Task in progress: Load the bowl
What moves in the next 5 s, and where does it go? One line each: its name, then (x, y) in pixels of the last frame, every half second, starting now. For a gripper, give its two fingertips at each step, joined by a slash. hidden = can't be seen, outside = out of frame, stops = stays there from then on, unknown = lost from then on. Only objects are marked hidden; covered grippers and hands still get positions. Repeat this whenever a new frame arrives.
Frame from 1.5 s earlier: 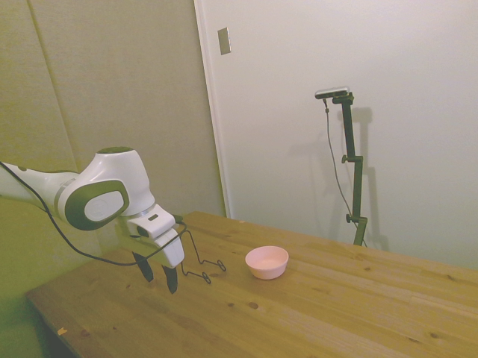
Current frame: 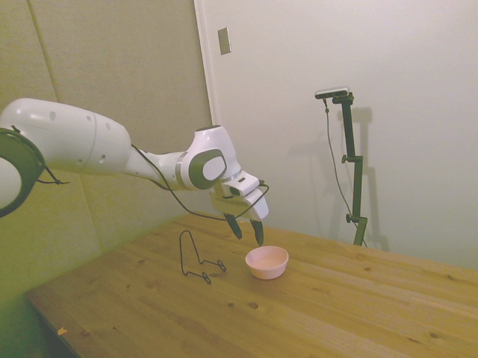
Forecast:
pink bowl: (267, 263) (267, 263) (267, 263) (271, 264) (274, 265) (265, 255) (227, 237) (206, 233) (202, 242) (198, 250) (199, 251)
gripper: (260, 242)/(241, 236) (264, 258)/(247, 252) (267, 260)/(250, 254) (264, 260)/(255, 256) (262, 256)/(260, 256) (256, 235)/(256, 235) (216, 226)/(216, 226) (194, 217)/(194, 217) (191, 224)/(191, 224) (187, 234)/(187, 234) (188, 235)/(188, 235)

